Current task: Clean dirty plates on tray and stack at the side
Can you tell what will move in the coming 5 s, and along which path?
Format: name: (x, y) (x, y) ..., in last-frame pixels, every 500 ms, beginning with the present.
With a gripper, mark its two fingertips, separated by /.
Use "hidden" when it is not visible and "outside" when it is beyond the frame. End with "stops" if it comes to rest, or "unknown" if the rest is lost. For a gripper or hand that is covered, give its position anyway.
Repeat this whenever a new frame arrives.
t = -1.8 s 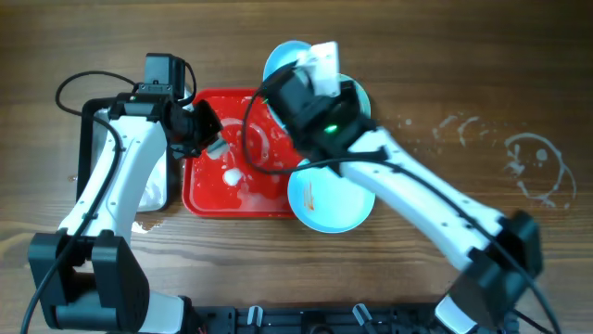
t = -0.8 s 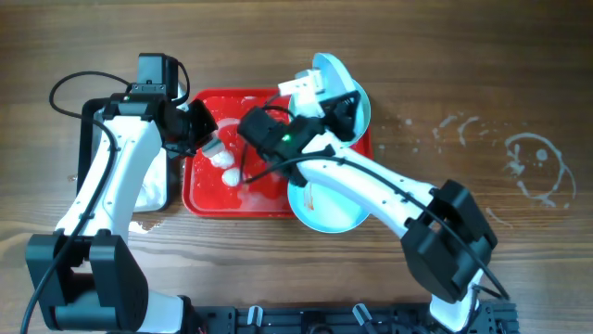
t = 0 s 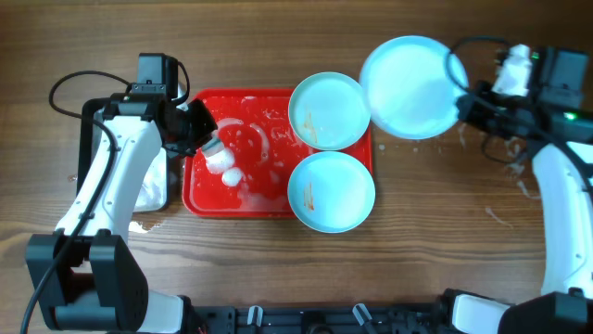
clean light blue plate: (413, 87) (509, 133) (517, 153) stops
pale green plate: (329, 111) (329, 111) (329, 111) (329, 111) (330, 108) (309, 101) (273, 127) (258, 141) (257, 141) (255, 139) (253, 137)
light blue plate with orange stain: (331, 192) (331, 192) (331, 192) (331, 192) (331, 192) (331, 192) (331, 192) (331, 192) (331, 188) (330, 174) (329, 171)
soapy sponge: (210, 146) (219, 142) (221, 133) (219, 134) stops
robot's left gripper: (210, 135)/(211, 135) (216, 132)/(216, 132) (221, 120)/(222, 120) (218, 119)/(218, 119) (217, 123)/(218, 123) stops
robot's right gripper: (458, 102)/(459, 102) (543, 173)/(543, 173) (477, 118)/(499, 141) (350, 80)/(374, 86) (361, 90)/(374, 92) (366, 98)/(366, 98) (300, 124)/(300, 124) (293, 133)/(314, 129) (322, 162)/(322, 162) (333, 142)/(334, 142) (291, 104)/(302, 104)

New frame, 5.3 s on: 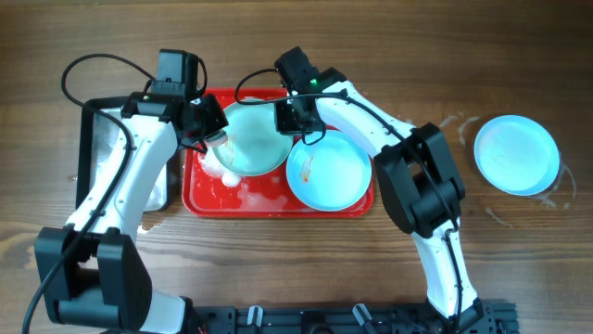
pale green plate: (252, 137) (241, 141) (234, 143) stops
soapy sponge: (217, 138) (222, 140) (225, 140) (221, 137) (218, 133) (221, 125) (221, 126) (224, 132) (232, 143) (227, 151) (219, 158)
robot's left gripper: (214, 125)/(214, 124) (214, 119)/(214, 119) (220, 137)/(220, 137) (230, 127)/(231, 127) (208, 158)/(208, 158) (226, 116)/(227, 116) (220, 141)/(220, 140) (207, 160)/(207, 160) (234, 141)/(234, 141) (242, 174)/(242, 174) (226, 157)/(226, 157)
robot's right gripper: (284, 129)/(290, 129) (274, 140)/(274, 140) stops

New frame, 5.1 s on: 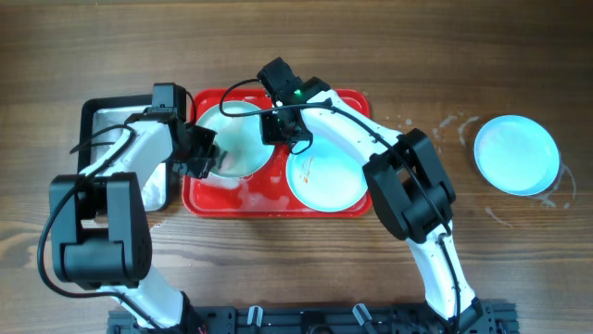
pale green plate: (233, 139) (229, 137) (233, 139) (231, 140) (230, 140) (229, 141) (229, 143) (229, 145) (255, 129) (301, 102) (325, 112)
soapy sponge: (217, 160) (206, 133) hidden hidden hidden (228, 152) (188, 146) (172, 142) stops
robot's left gripper: (219, 164)/(219, 164) (199, 132)/(199, 132) (225, 126)/(225, 126) (229, 111)/(229, 111) (199, 142)/(199, 142) (232, 152)/(232, 152) (173, 143)/(173, 143) (166, 132)/(166, 132) (171, 132)/(171, 131) stops
robot's right gripper: (273, 140)/(273, 140) (269, 141)/(269, 141) (271, 141)/(271, 141) (271, 141)/(271, 141) (269, 141)/(269, 141) (269, 141)/(269, 141) (270, 141)/(270, 141) (263, 141)/(273, 141) (290, 112)/(290, 112) (355, 98)/(355, 98) (359, 123)/(359, 123)

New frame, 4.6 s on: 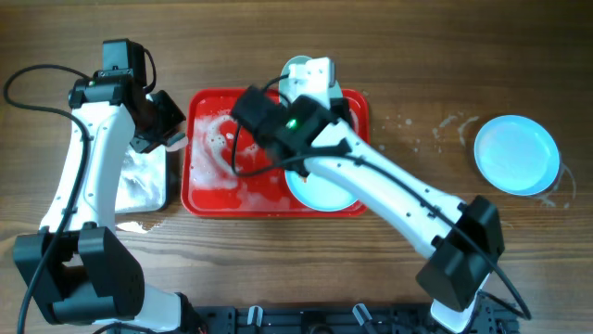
pale green plate: (310, 96) (327, 114) (315, 99) (301, 80) (298, 69) (290, 84) (289, 97) (292, 109) (300, 114) stops
robot's right gripper: (348, 102)/(348, 102) (359, 125)/(359, 125) (347, 117)/(348, 117) (327, 89)/(328, 89) (323, 74)/(323, 74) (316, 80)/(316, 80) (312, 88)/(312, 88) (308, 101)/(308, 101) (324, 96)/(324, 96) (329, 94)/(329, 94) (330, 89)/(330, 89)

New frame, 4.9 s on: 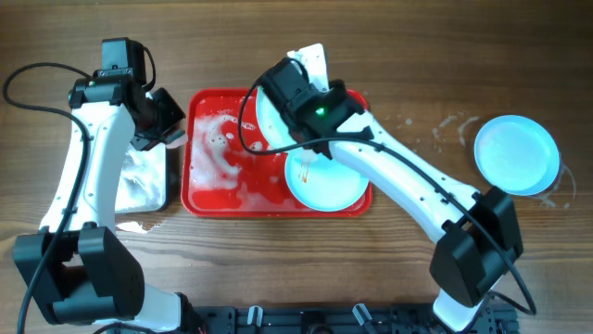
pale green plate: (301, 112) (302, 110) (306, 105) (302, 102) (314, 94) (326, 86) (402, 74) (459, 90) (473, 119) (510, 143) (518, 158)
robot's right gripper: (328, 92)/(328, 92) (330, 95)/(330, 94) (328, 94)/(329, 94) (332, 90)/(332, 90) (328, 95)/(329, 95) (369, 86)/(369, 86) (450, 83)/(450, 83) (502, 107)/(502, 107) (507, 149)/(507, 149) (538, 176)/(538, 176) (547, 183)/(556, 202)

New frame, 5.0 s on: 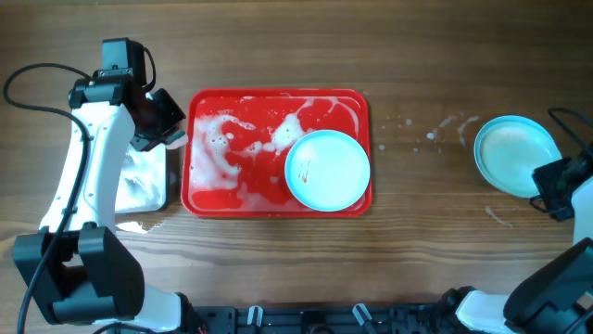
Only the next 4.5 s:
light blue plate with orange stain: (327, 171) (327, 171) (327, 171) (327, 171) (327, 171) (327, 171) (306, 157) (300, 152) (305, 151) (310, 149)
soapy sponge: (176, 140) (176, 140) (176, 139) (176, 140) (176, 140) (177, 137) (177, 135) (177, 135) (194, 131) (213, 127)
robot's left gripper: (172, 129)/(172, 129) (172, 128)/(172, 128) (172, 128)/(172, 128) (172, 128)/(172, 128) (172, 130)/(172, 130) (172, 126)/(172, 126) (173, 124)/(173, 123) (173, 124)/(173, 123) (190, 118)/(191, 117) (213, 115)/(213, 115)
robot's right gripper: (547, 183)/(556, 202) (524, 150)/(540, 177) (425, 113)/(450, 128) (352, 170)/(372, 177) (345, 187)/(361, 192) (350, 194)/(365, 197) (345, 169)/(348, 169) (337, 139)/(341, 138) (325, 139)/(342, 139) (315, 140)/(331, 142)

